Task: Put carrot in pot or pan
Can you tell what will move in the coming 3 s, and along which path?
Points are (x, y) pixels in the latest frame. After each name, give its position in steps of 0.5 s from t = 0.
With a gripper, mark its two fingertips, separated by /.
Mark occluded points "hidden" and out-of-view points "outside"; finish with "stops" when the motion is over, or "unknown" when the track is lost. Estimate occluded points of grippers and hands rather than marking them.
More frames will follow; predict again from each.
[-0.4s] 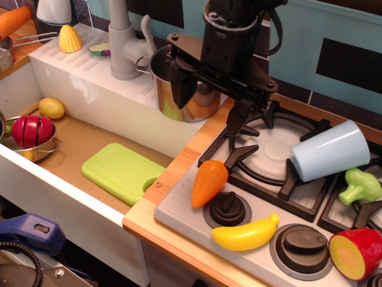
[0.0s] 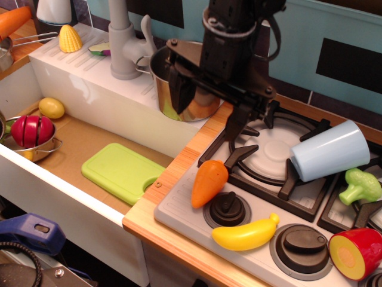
orange toy carrot: (209, 182) (209, 182) (209, 182) (204, 160) (195, 122) (186, 85) (180, 62)
black robot gripper: (179, 114)/(230, 141) (178, 139)/(228, 163) (177, 165)/(226, 185) (174, 154)/(220, 173) (171, 120)/(211, 138) (167, 85)/(203, 103) (165, 65)/(198, 83)

